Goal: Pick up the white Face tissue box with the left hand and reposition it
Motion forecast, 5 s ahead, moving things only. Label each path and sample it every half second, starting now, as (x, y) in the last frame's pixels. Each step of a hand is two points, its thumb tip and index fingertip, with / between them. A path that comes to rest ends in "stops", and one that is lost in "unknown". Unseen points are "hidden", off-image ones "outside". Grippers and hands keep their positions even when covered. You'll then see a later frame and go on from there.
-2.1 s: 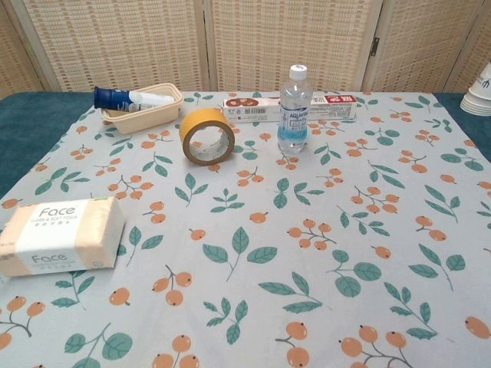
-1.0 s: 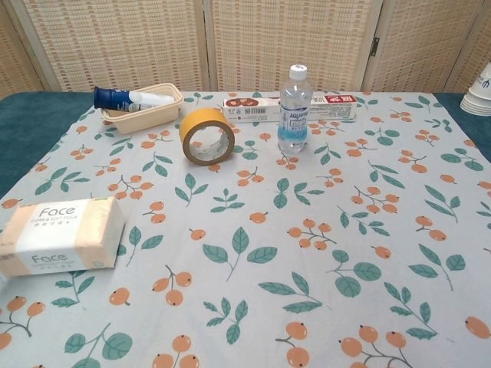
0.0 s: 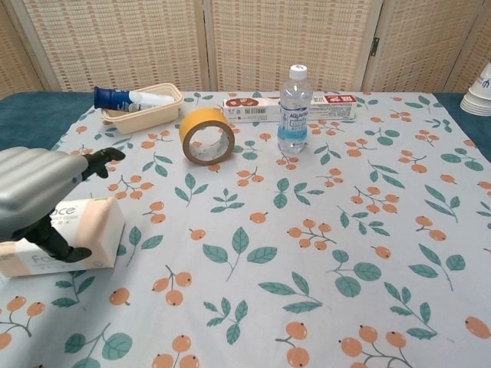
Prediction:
white and peach Face tissue pack: (61, 236) (61, 236) (63, 233) (68, 227) (120, 161) (130, 139) (121, 147) (121, 163) (122, 177) (123, 180) (121, 181)
left robot hand: (91, 252)/(124, 156) (87, 263)/(125, 175) (88, 256)/(121, 181) (93, 248)/(117, 189) (139, 174)/(140, 105) (136, 139)/(113, 84) (124, 142)/(96, 99) (123, 158)/(96, 120) (123, 174)/(96, 136) (122, 179)/(82, 112) (89, 166)/(49, 92)

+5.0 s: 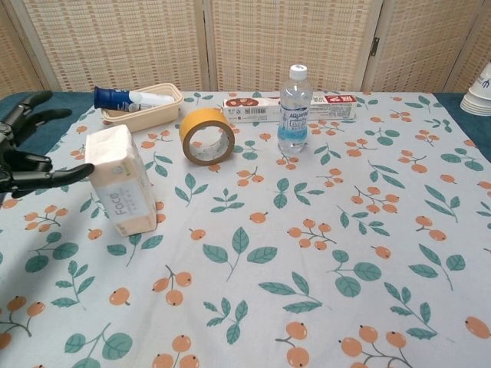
white and peach Face tissue pack: (121, 181) (120, 182) (120, 182) (120, 182) (120, 182) (120, 182) (120, 182) (117, 179) (132, 149) (157, 128) (165, 150)
left robot hand: (94, 167)/(51, 94) (28, 146)/(8, 67) (36, 189)/(68, 84) (65, 182)/(105, 91) (109, 173)/(144, 85) (110, 181)/(145, 99) (108, 179)/(141, 103) (100, 185)/(130, 126) (117, 156)/(135, 96) (138, 143)/(134, 82) (142, 172)/(125, 114)

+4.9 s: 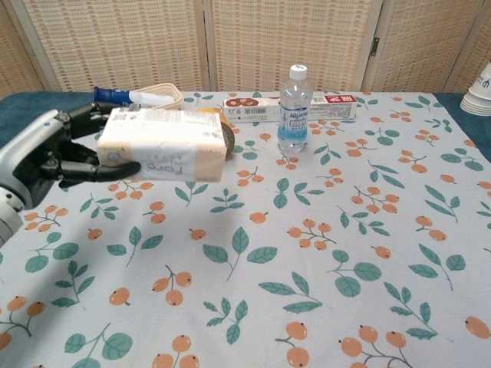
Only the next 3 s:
white and peach Face tissue pack: (163, 144) (176, 179) (186, 190) (181, 188) (178, 201) (173, 200) (173, 200)
left robot hand: (140, 166)/(123, 108) (155, 200)/(141, 146) (165, 212)/(153, 156) (160, 210)/(149, 156) (160, 222)/(152, 172) (155, 212)/(134, 142) (100, 202)/(80, 121)

